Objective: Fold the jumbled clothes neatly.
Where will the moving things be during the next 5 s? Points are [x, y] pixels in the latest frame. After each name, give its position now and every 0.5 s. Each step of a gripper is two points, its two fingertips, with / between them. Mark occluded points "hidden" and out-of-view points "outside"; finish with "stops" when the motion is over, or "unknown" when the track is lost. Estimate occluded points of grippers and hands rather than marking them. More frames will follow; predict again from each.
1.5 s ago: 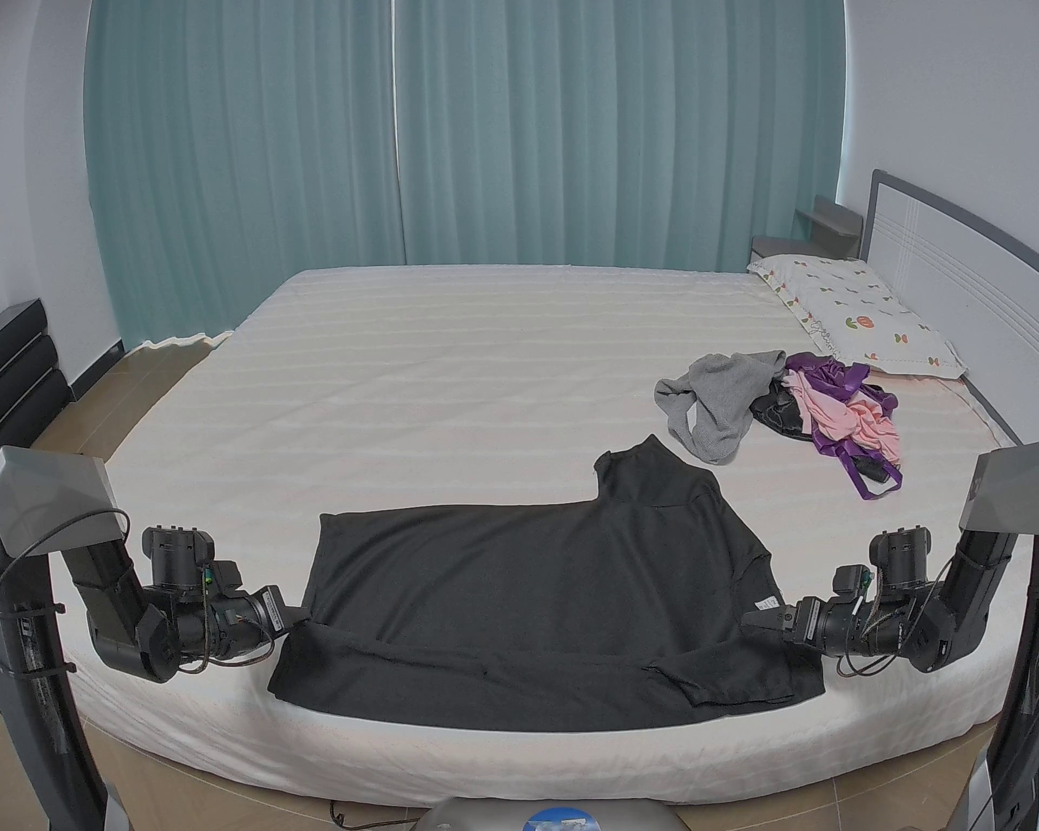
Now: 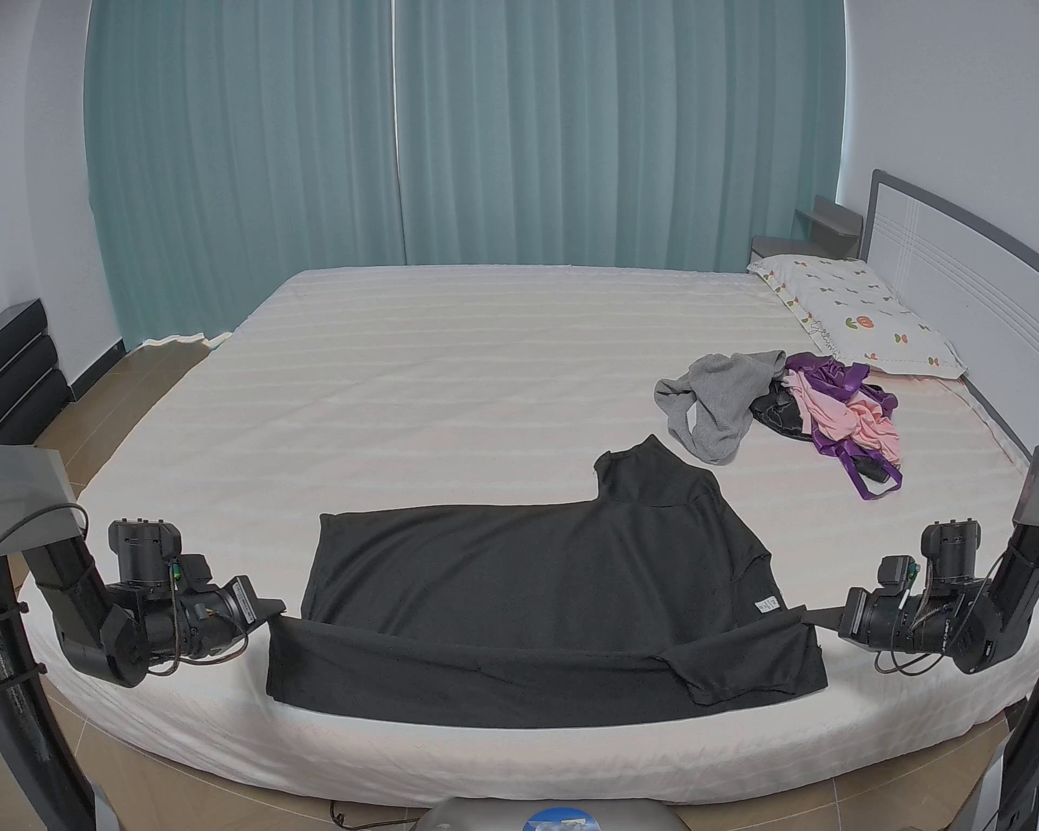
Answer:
robot's left gripper: [281, 609]/[284, 607] [261, 616]/[264, 614] [259, 633]/[261, 631] [252, 634]/[255, 632] [259, 620]/[261, 618] [277, 609]/[280, 607] [287, 610]/[290, 608] [294, 614]/[297, 612] [277, 631]/[319, 598] [265, 617]/[304, 576] [265, 615]/[304, 574]
robot's right gripper: [804, 620]/[806, 621] [825, 611]/[827, 612] [835, 617]/[837, 618] [839, 624]/[841, 625] [832, 605]/[834, 605] [808, 586]/[810, 587] [792, 589]/[794, 590] [781, 596]/[783, 597] [759, 589]/[797, 608] [779, 577]/[813, 609] [777, 584]/[811, 616]

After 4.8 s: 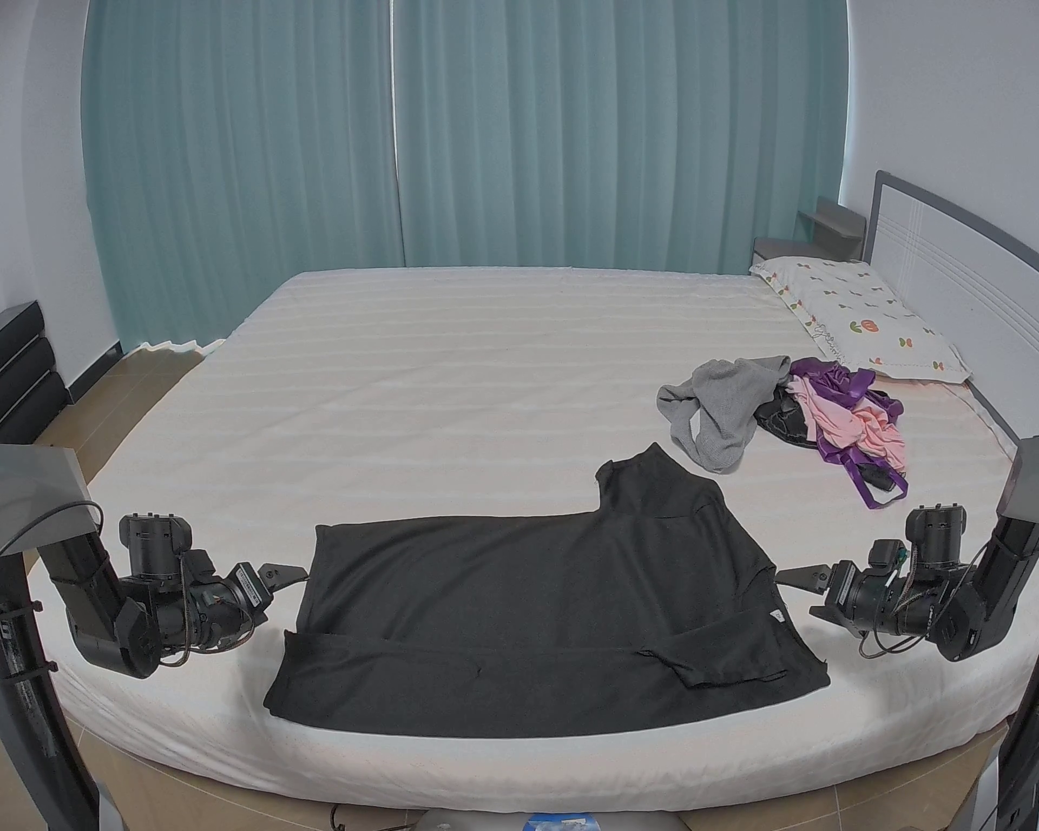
robot's left gripper: [265, 617]/[304, 576] [267, 599]/[303, 554] [289, 545]/[325, 501] [310, 545]/[350, 510] [310, 542]/[350, 508] [324, 528]/[326, 527] [310, 514]/[313, 511] [310, 516]/[313, 513] [309, 522]/[311, 520] stops
robot's right gripper: [778, 580]/[812, 612] [776, 588]/[810, 619] [772, 596]/[807, 628] [758, 613]/[795, 642] [756, 613]/[793, 642] [759, 604]/[794, 636] [762, 594]/[796, 629] [752, 554]/[787, 588] [717, 500]/[756, 534] [696, 475]/[735, 507] [691, 472]/[731, 502]

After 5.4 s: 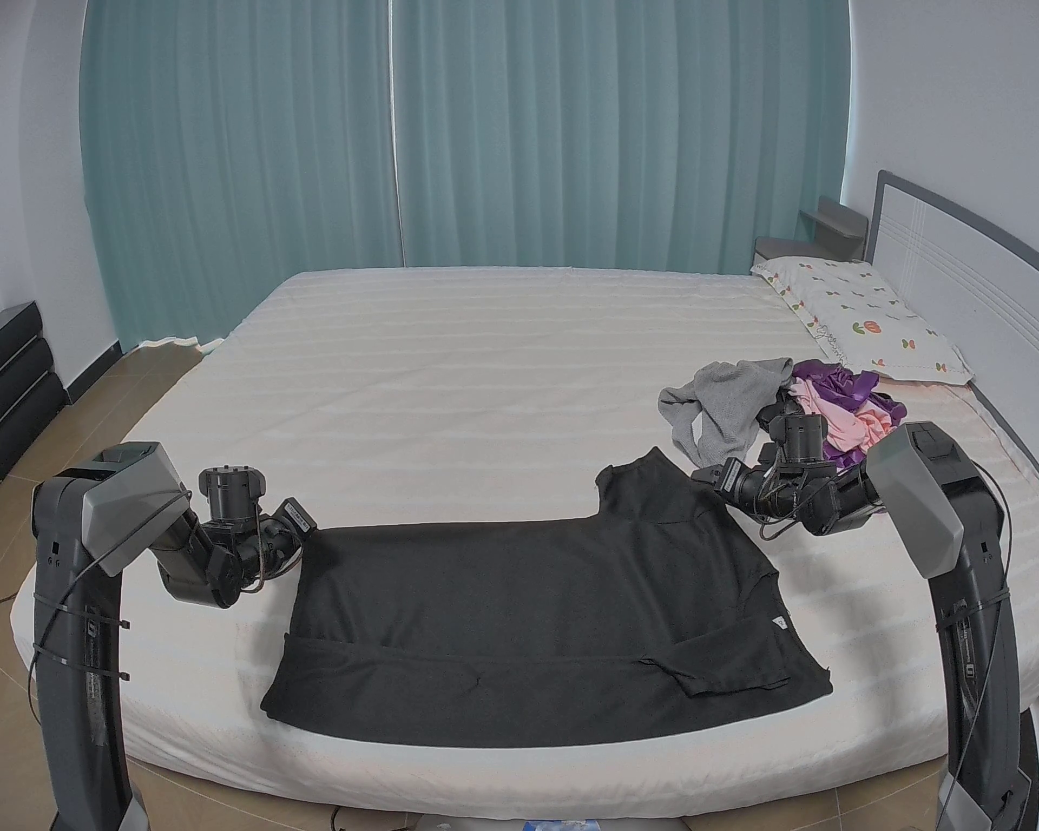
black T-shirt: [557, 620] [555, 618] [551, 614] [547, 610] [545, 607] [545, 610] [545, 620] [546, 631] [547, 641] [547, 648] [547, 651]
robot's left gripper: [308, 528]/[310, 526] [307, 521]/[309, 519] [298, 505]/[300, 503] [289, 492]/[291, 490] [288, 489]/[290, 486] [288, 498]/[290, 495] [282, 508]/[284, 505] [278, 532]/[280, 529] [282, 571]/[284, 569] [287, 600]/[290, 597] [278, 591]/[280, 588]
robot's right gripper: [694, 480]/[726, 503] [719, 489]/[721, 491] [735, 479]/[738, 481] [747, 472]/[749, 474] [750, 469]/[752, 471] [756, 478]/[758, 481] [763, 498]/[765, 500] [772, 526]/[774, 528] [775, 575]/[777, 577] [775, 601]/[777, 603] [783, 585]/[785, 587]

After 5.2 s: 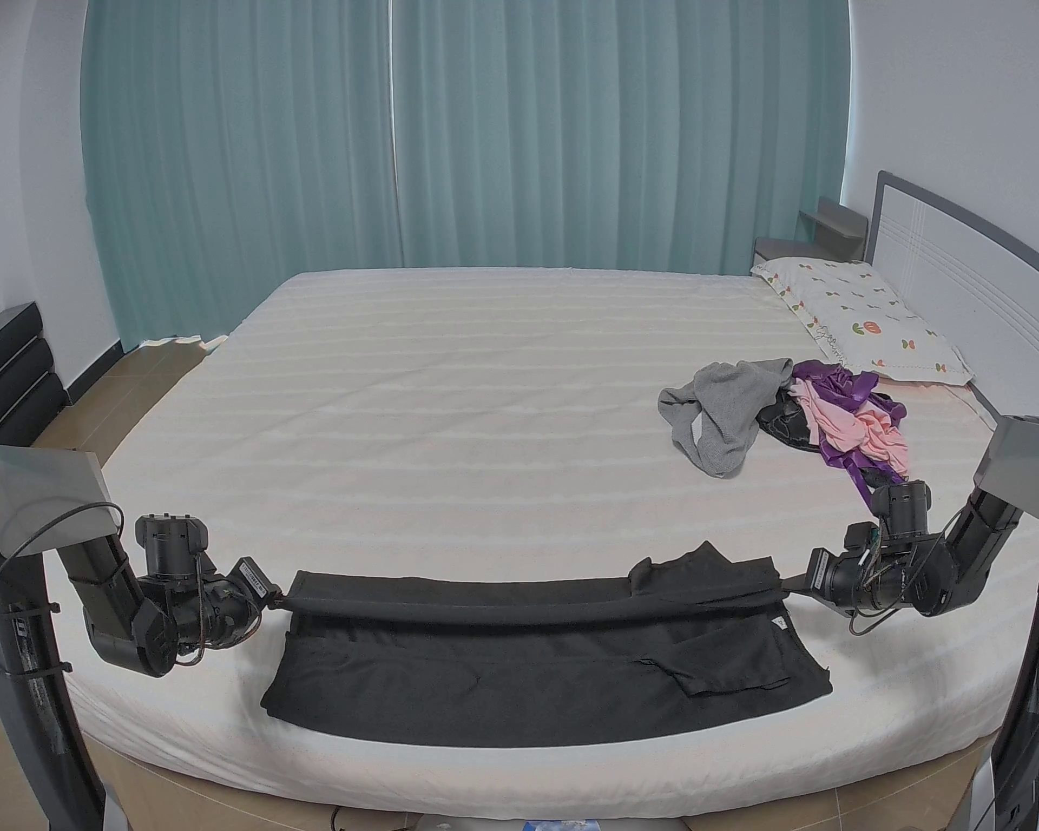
robot's left gripper: [275, 593]/[277, 590] [279, 610]/[281, 608] [282, 628]/[284, 626] [262, 640]/[305, 600] [269, 600]/[308, 554] [292, 587]/[329, 548] [291, 573]/[293, 571] [287, 571]/[289, 568] [290, 575]/[292, 573] [279, 592]/[318, 548] [308, 584]/[318, 576]
robot's right gripper: [786, 588]/[788, 589] [785, 616]/[788, 617] [783, 623]/[786, 625] [768, 584]/[811, 610] [759, 550]/[795, 588] [755, 554]/[791, 594] [751, 551]/[787, 589] [766, 567]/[770, 572] [775, 556]/[777, 559] stops

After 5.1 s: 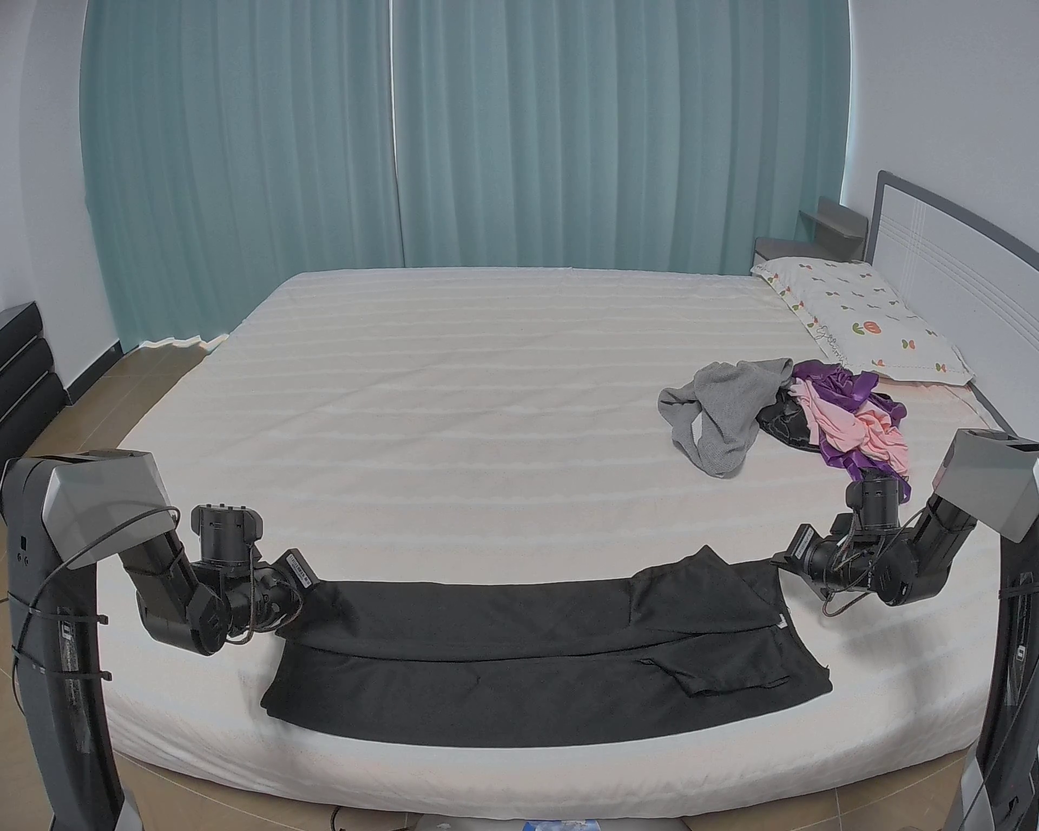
robot's left gripper: [310, 582]/[313, 580] [295, 577]/[297, 575] [293, 574]/[295, 571] [276, 595]/[314, 553] [274, 596]/[302, 543] [268, 593]/[296, 539] [269, 592]/[296, 539] [269, 591]/[296, 538] [269, 591]/[296, 538] [269, 591]/[297, 538] [264, 604]/[292, 550]
robot's right gripper: [774, 562]/[776, 564] [775, 560]/[777, 562] [776, 556]/[778, 558] [765, 536]/[795, 571] [748, 532]/[783, 565] [711, 571]/[752, 592] [730, 588]/[736, 591] [742, 595]/[745, 596] [759, 597]/[761, 598] [763, 620]/[766, 621] [750, 603]/[790, 623]

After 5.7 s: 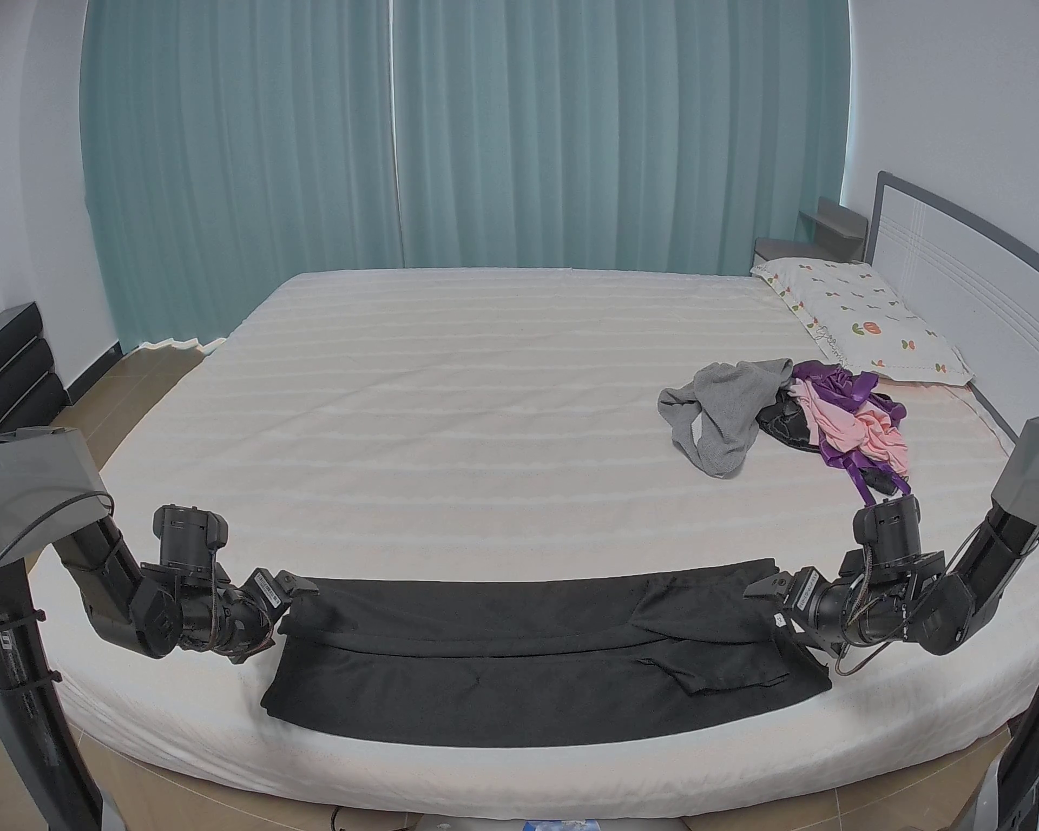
robot's left gripper: [273, 641]/[315, 592] [297, 622]/[300, 619] [295, 613]/[297, 611] [294, 610]/[297, 608] [293, 591]/[295, 588] [281, 511]/[283, 508] [280, 547]/[282, 545] [285, 608]/[287, 605] [290, 628]/[292, 626] [289, 635]/[292, 632] [266, 648]/[312, 605]
robot's right gripper: [748, 596]/[795, 638] [735, 605]/[782, 652] [723, 594]/[766, 647] [738, 616]/[744, 623] [743, 583]/[745, 586] [745, 475]/[747, 478] [754, 533]/[756, 536] [753, 598]/[756, 601] [753, 615]/[756, 617] [757, 621]/[760, 623] [740, 580]/[788, 617]

